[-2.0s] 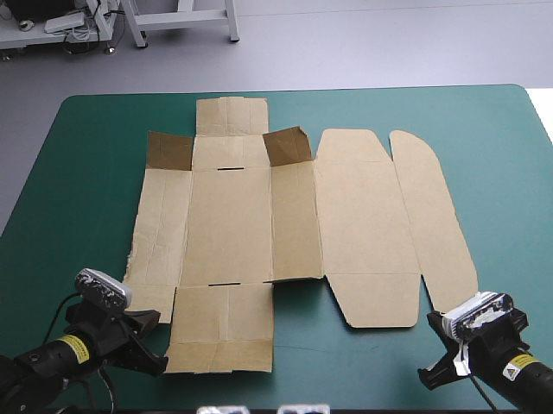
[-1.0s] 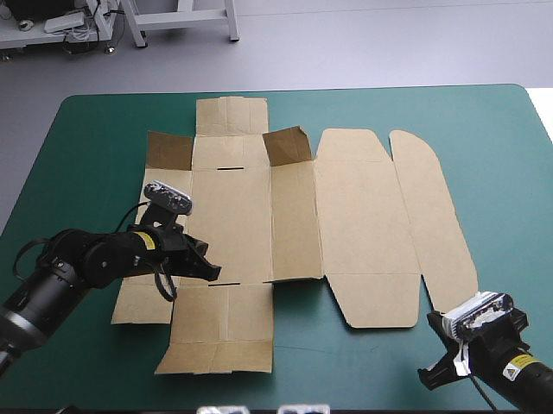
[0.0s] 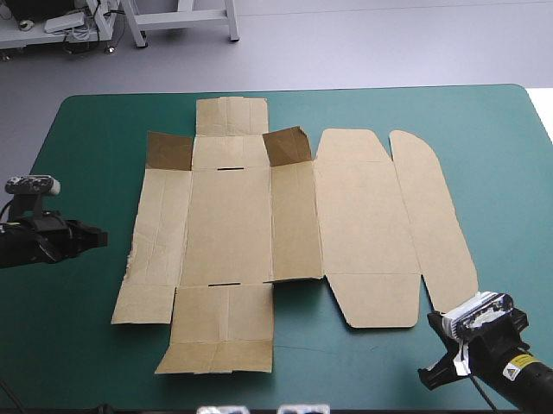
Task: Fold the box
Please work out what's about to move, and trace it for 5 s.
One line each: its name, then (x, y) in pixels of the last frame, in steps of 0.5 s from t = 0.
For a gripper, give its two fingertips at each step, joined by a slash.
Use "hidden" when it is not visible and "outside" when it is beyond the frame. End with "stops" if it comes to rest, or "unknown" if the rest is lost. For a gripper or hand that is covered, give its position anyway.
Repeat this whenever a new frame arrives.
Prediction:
brown cardboard box: (287, 230) (287, 230) (287, 230) (287, 230) (288, 230) (289, 229) (296, 222) (347, 234) (314, 264) (307, 269) (292, 278)
left gripper: (106, 234)/(106, 238) (99, 235)/(99, 242) (127, 241)/(118, 250) (151, 243)/(133, 261) (170, 244)/(155, 260) (168, 250)/(164, 255) (177, 217)/(173, 220) (234, 174)/(230, 173) (256, 155)/(254, 151) (257, 159)/(256, 154) (246, 179)/(245, 174)
right gripper: (428, 317)/(431, 313) (428, 317)/(431, 313) (428, 317)/(431, 313) (428, 317)/(431, 313) (428, 317)/(431, 313) (428, 317)/(431, 313) (428, 317)/(431, 313) (431, 303)/(435, 298) (442, 272)/(447, 267) (441, 212)/(445, 208) (425, 151)/(428, 146)

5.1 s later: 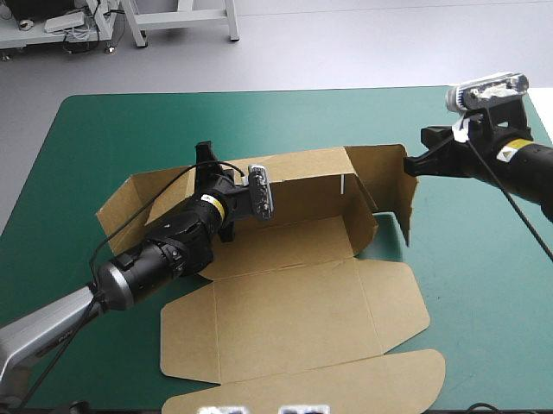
brown cardboard box: (288, 280) (290, 281) (288, 281) (285, 281) (281, 281) (275, 282) (267, 283) (260, 285) (255, 287) (255, 286) (260, 282)
right gripper: (421, 135)/(423, 130) (394, 127)/(395, 123) (380, 136)/(382, 131) (374, 152)/(375, 147) (366, 170)/(367, 166) (356, 200)/(358, 196) (353, 231)/(355, 227) (347, 255)/(356, 240) (340, 266)/(358, 239) (341, 258)/(361, 233) (342, 248)/(364, 224)

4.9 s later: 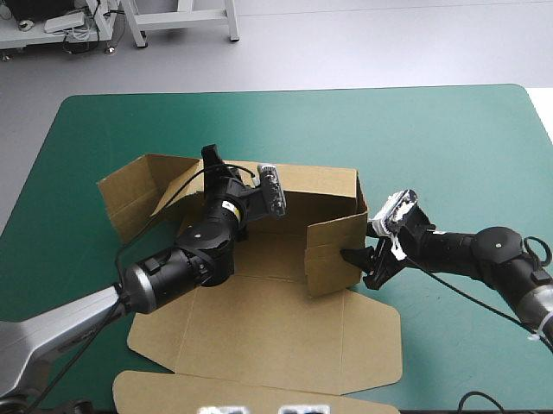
brown cardboard box: (258, 283) (263, 280) (270, 278) (265, 280) (272, 279) (300, 273) (300, 271) (291, 276) (307, 282) (308, 287) (314, 293)
left gripper: (245, 184)/(244, 179) (255, 176)/(253, 171) (255, 176)/(253, 171) (252, 179)/(250, 172) (259, 189)/(246, 167) (271, 195)/(258, 162) (284, 221)/(271, 180) (248, 211)/(232, 178) (165, 168)/(167, 172) (144, 167)/(145, 171) (143, 167)/(145, 171)
right gripper: (341, 253)/(363, 229) (342, 232)/(366, 210) (331, 221)/(355, 201) (345, 211)/(359, 202) (351, 206)/(363, 199) (370, 192)/(377, 188) (371, 190)/(377, 186) (365, 196)/(371, 192) (385, 204)/(391, 203) (385, 213)/(391, 212) (379, 207)/(386, 205)

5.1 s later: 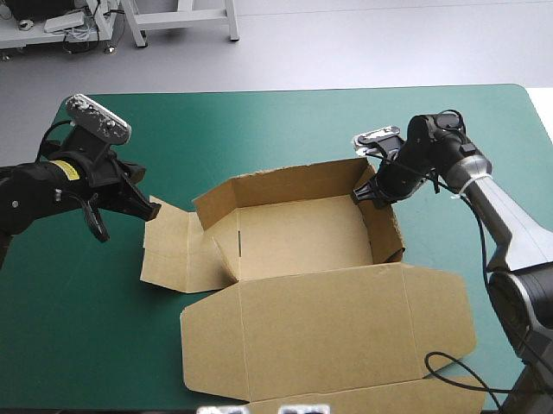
brown cardboard box: (314, 294) (314, 294) (314, 294) (314, 294) (319, 295) (326, 297) (356, 270) (355, 240) (353, 239) (353, 238) (365, 240)
left gripper: (143, 167)/(145, 171) (143, 167)/(145, 170) (133, 170)/(135, 174) (109, 193)/(112, 197) (113, 209)/(116, 212) (101, 205)/(105, 208) (54, 190)/(58, 191) (119, 209)/(120, 214) (166, 203)/(167, 207) (206, 197)/(207, 201) (223, 193)/(224, 198)
right gripper: (378, 206)/(385, 204) (368, 197)/(389, 187) (379, 193)/(395, 187) (365, 222)/(397, 209) (363, 220)/(392, 212) (373, 208)/(383, 205) (409, 173)/(415, 172) (436, 151)/(443, 149) stops

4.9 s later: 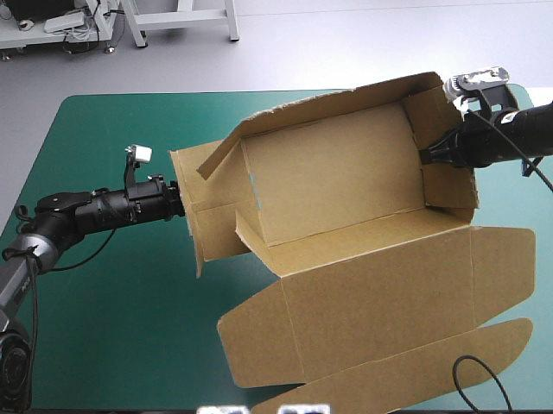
brown cardboard box: (364, 240) (370, 239) (373, 234) (374, 229) (367, 221) (334, 228) (298, 237) (279, 242) (277, 247) (303, 284) (308, 292)
left gripper: (219, 193)/(219, 198) (245, 193)/(245, 198) (269, 177)/(269, 182) (274, 168)/(274, 180) (273, 168)/(267, 160) (246, 166)/(235, 155) (215, 164)/(200, 153) (204, 160)/(189, 152) (195, 162)/(187, 159) (233, 198)/(228, 197) (240, 208)/(236, 208)
right gripper: (436, 151)/(443, 149) (438, 149)/(445, 147) (442, 144)/(448, 142) (443, 139)/(450, 138) (436, 132)/(443, 131) (398, 137)/(405, 136) (357, 143)/(364, 143) (348, 150)/(355, 149) (348, 155)/(355, 154) (372, 202)/(378, 201) (374, 212)/(380, 211)

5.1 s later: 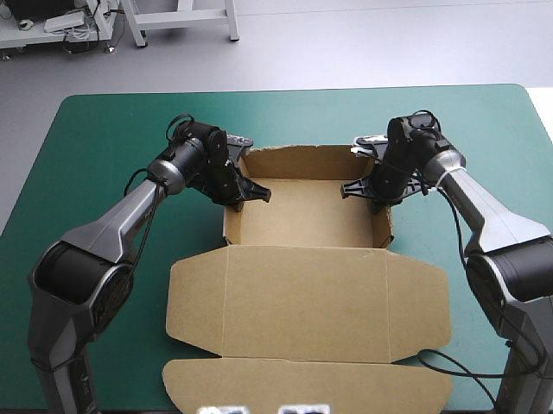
brown cardboard box: (308, 292) (308, 294) (308, 294) (308, 294) (308, 294) (308, 294) (314, 295) (344, 284) (415, 255) (469, 242) (481, 243)
left gripper: (240, 209)/(236, 209) (247, 214)/(223, 205) (240, 194)/(217, 186) (207, 200)/(199, 199) (161, 250)/(161, 253) (133, 307)/(134, 311) (118, 320)/(118, 325) stops
right gripper: (374, 212)/(380, 211) (364, 216)/(393, 211) (358, 210)/(403, 202) (359, 203)/(405, 193) (359, 202)/(404, 192) (356, 206)/(400, 196) (359, 215)/(386, 209) (390, 198)/(398, 195) (479, 180)/(483, 179) (550, 186)/(551, 185) outside

